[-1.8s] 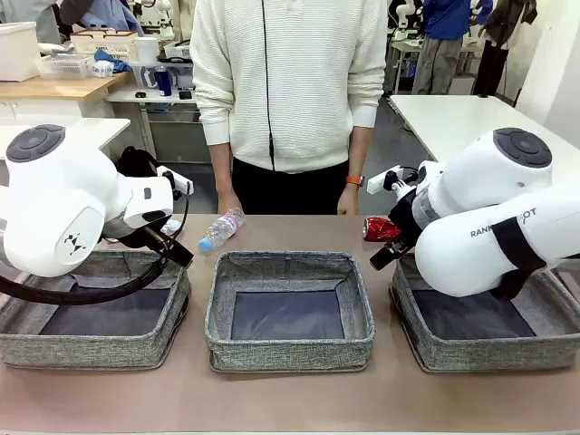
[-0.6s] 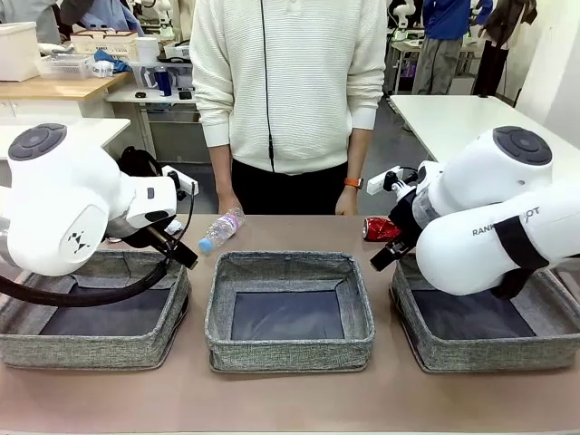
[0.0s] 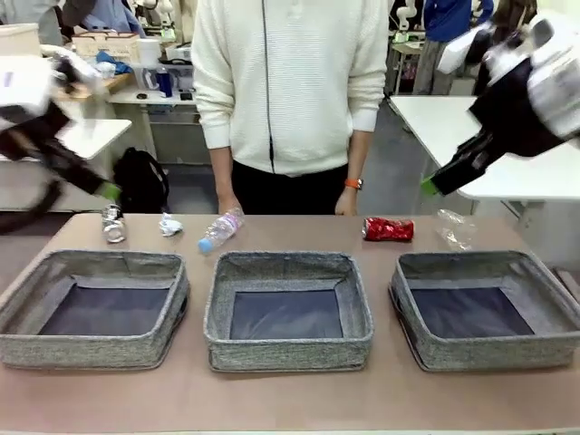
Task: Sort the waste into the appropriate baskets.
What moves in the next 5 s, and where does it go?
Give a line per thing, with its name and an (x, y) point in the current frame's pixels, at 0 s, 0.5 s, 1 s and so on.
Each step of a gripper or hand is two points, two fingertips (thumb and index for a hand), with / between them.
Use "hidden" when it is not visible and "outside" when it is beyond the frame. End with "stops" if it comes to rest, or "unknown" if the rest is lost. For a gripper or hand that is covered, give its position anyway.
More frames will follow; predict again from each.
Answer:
hand on the left: (239, 220)/(229, 228) (238, 220)/(228, 228) (237, 219)/(227, 227) (235, 213)/(223, 222) (230, 201)/(215, 210) (224, 191)/(204, 201) (213, 188)/(181, 198) stops
robot's left gripper: (118, 195)/(91, 168) (102, 201)/(75, 172) (65, 194)/(60, 193) (2, 170)/(17, 202) outside/(14, 206) (0, 174)/(13, 206) outside/(13, 207) outside/(13, 207) (48, 182)/(51, 207) (158, 234)/(139, 230) (158, 235)/(138, 231)
robot's right gripper: (456, 156)/(421, 187) (501, 161)/(462, 190) (517, 145)/(503, 136) outside outside outside stops

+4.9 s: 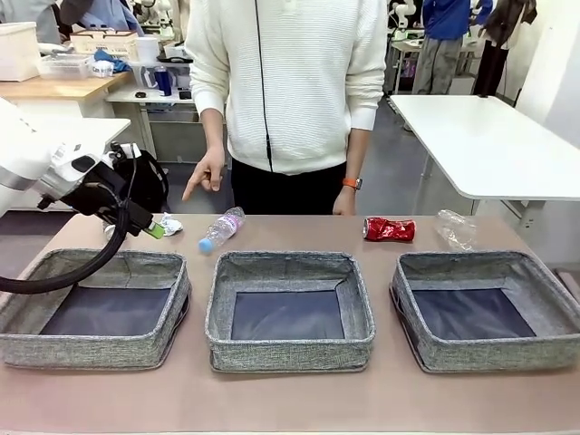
crumpled white paper: (170, 225) (170, 225) (170, 225) (170, 225) (170, 225) (166, 225) (162, 225) (148, 204) (119, 186) (98, 184) (121, 163)
hand on the left: (216, 189)/(184, 199) (216, 190)/(185, 199) (216, 191)/(186, 199) (218, 192)/(188, 202) (219, 193)/(189, 204) (220, 193)/(189, 204) (219, 192)/(189, 203) (215, 195)/(196, 203) (211, 207)/(202, 212) (210, 219)/(200, 227) (212, 218)/(204, 227)
hand on the right: (335, 220)/(342, 230) (336, 220)/(342, 230) (336, 220)/(342, 230) (336, 221)/(343, 230) (336, 221)/(343, 231) (336, 221)/(343, 231) (334, 221)/(341, 231) (330, 221)/(337, 231) (322, 219)/(328, 229) (312, 218)/(319, 228) (313, 219)/(320, 229)
robot's left gripper: (159, 235)/(139, 231) (161, 207)/(137, 202) (181, 215)/(154, 211) (183, 223)/(155, 219) (183, 224)/(155, 221) (177, 227)/(159, 224) (170, 227)/(166, 226) (159, 217)/(156, 216) (128, 163)/(123, 164) (110, 177)/(106, 177) (119, 175)/(115, 176)

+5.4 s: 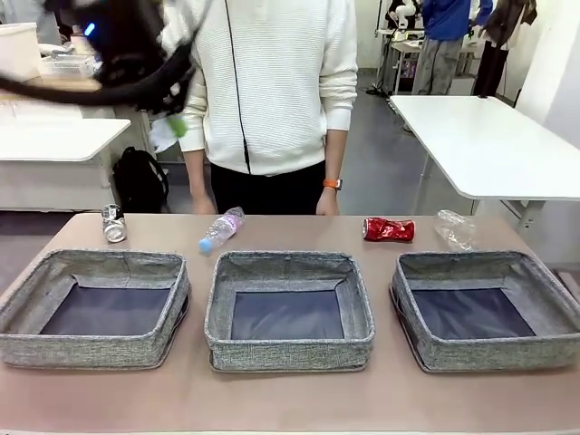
crumpled white paper: (163, 134) (270, 108) (300, 109) (304, 107) (298, 86) (295, 78) (295, 80) (295, 80) (295, 80) (295, 80) (355, 129)
hand on the left: (215, 218)/(207, 227) (231, 219)/(222, 227) (247, 219)/(238, 227) (249, 219)/(240, 227) (234, 220)/(225, 228) stops
hand on the right: (318, 219)/(324, 229) (334, 222)/(340, 231) (351, 223)/(357, 232) (353, 224)/(359, 233) (336, 223)/(342, 232) (333, 222)/(339, 231) (333, 220)/(340, 229) (342, 192)/(344, 206) (366, 175)/(382, 196) (394, 178)/(441, 200) (399, 177)/(447, 199)
robot's left gripper: (177, 135)/(172, 135) (290, 106)/(283, 106) (314, 112)/(307, 112) (318, 109)/(311, 110) (299, 57)/(292, 57) (311, 88)/(304, 88) (310, 84)/(303, 85) (310, 84)/(303, 85) (310, 84)/(303, 85) (310, 84)/(303, 85) (373, 137)/(365, 138)

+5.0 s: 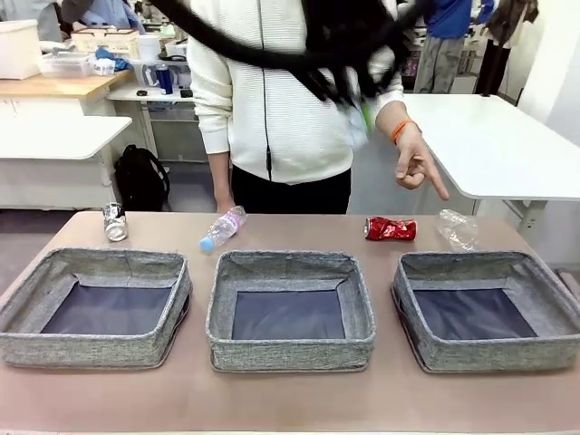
crumpled white paper: (355, 129) (397, 170) (439, 211) (480, 252) (511, 302) (505, 334) stops
hand on the left: (235, 219)/(226, 227) (234, 220)/(225, 228) (234, 220)/(225, 228) (233, 220)/(224, 228) (233, 220)/(224, 228) (232, 219)/(223, 227) (226, 219)/(218, 227) (217, 217)/(209, 225) (211, 216)/(202, 224) (210, 217)/(201, 225) (218, 217)/(210, 226)
hand on the right: (399, 177)/(447, 199) (399, 176)/(447, 199) (400, 176)/(448, 199) (400, 176)/(448, 199) (400, 176)/(448, 199) (392, 173)/(433, 197) (362, 192)/(386, 209) (328, 219)/(334, 227) (322, 218)/(328, 227) stops
robot's left gripper: (373, 137)/(365, 138) (524, 301)/(515, 302) (524, 257)/(517, 257) (551, 269)/(511, 263) (560, 262)/(496, 253) (556, 255)/(490, 246) (494, 172)/(426, 175) (274, 100)/(229, 140) (77, 164)/(58, 224) (16, 188)/(1, 255) (40, 189)/(22, 253)
robot's right gripper: outside outside outside outside outside outside outside outside (515, 215)/(532, 173) (507, 214)/(524, 170) (507, 214)/(524, 169)

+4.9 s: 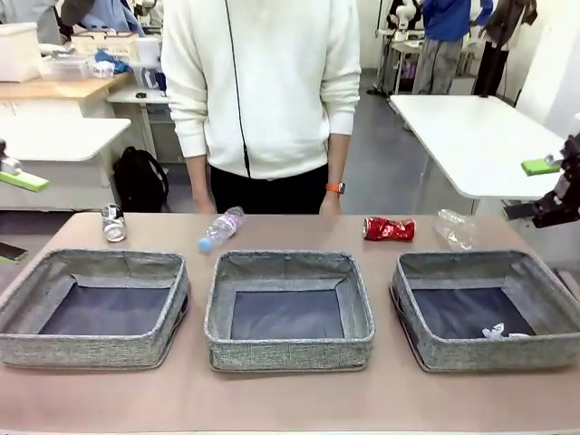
hand on the left: (216, 217)/(207, 226) (229, 217)/(221, 227) stops
hand on the right: (321, 221)/(327, 230) (328, 221)/(334, 230) (336, 210)/(347, 215) (348, 181)/(375, 200) (350, 180)/(378, 200) (351, 179)/(379, 199) (347, 181)/(375, 201) stops
robot's right gripper: (507, 214)/(524, 169) (507, 214)/(524, 169) (507, 214)/(524, 169) (507, 214)/(524, 169) (507, 214)/(524, 169) (466, 228)/(452, 215) (445, 188)/(429, 206) (439, 188)/(429, 206) (433, 178)/(425, 199) (409, 183)/(412, 205) (389, 210)/(393, 230)

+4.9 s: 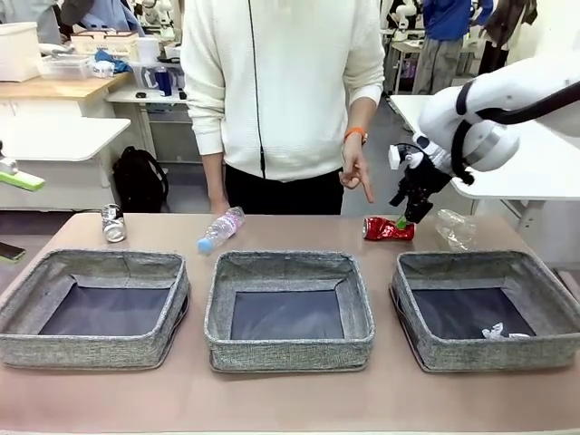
crushed red can: (389, 229) (388, 228) (388, 227) (389, 225) (392, 222) (394, 220) (407, 177) (448, 164) (438, 166) (413, 169) (379, 124)
hand on the left: (229, 217)/(220, 227) (229, 217)/(220, 227) (229, 217)/(220, 227) (229, 217)/(220, 227) (229, 217)/(220, 227) (226, 217)/(218, 227) (221, 217)/(212, 226) (213, 218)/(205, 226) (214, 218)/(206, 227) (217, 218)/(209, 227) (233, 218)/(224, 227)
hand on the right: (344, 181)/(372, 202) (343, 182)/(370, 204) (343, 182)/(369, 205) (342, 182)/(368, 204) (341, 180)/(367, 203) (337, 178)/(362, 201) (330, 179)/(354, 203) (329, 207)/(342, 215) (330, 217)/(339, 222) (332, 220)/(338, 228) (342, 222)/(348, 230)
robot's right gripper: (393, 205)/(397, 226) (383, 218)/(386, 237) (384, 221)/(387, 237) (384, 224)/(386, 234) (385, 231)/(386, 234) (386, 232)/(386, 232) (394, 197)/(394, 198) (444, 166)/(443, 167) (452, 205)/(451, 206) (390, 183)/(389, 182) (348, 152)/(346, 152)

